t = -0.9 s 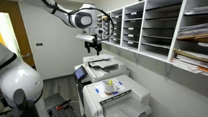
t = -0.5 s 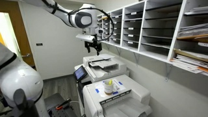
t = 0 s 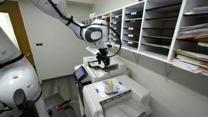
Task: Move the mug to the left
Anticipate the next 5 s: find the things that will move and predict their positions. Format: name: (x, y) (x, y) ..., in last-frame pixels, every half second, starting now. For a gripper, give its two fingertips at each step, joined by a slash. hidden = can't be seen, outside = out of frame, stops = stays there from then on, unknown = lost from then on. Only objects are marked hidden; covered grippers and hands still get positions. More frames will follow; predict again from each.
white mug with yellow highlighter: (109, 87) (109, 87) (109, 87) (109, 87) (109, 87) (109, 87) (109, 87) (107, 86) (103, 84) (98, 82) (97, 81)
gripper: (106, 69)/(100, 64) (108, 81)/(105, 75) (108, 86)/(107, 80) (109, 86)/(108, 81) (109, 88)/(108, 82) (111, 90)/(109, 85) (110, 89)/(110, 87) (110, 87)/(110, 87) (104, 84)/(104, 83) (99, 81)/(99, 81) (99, 81)/(98, 81)

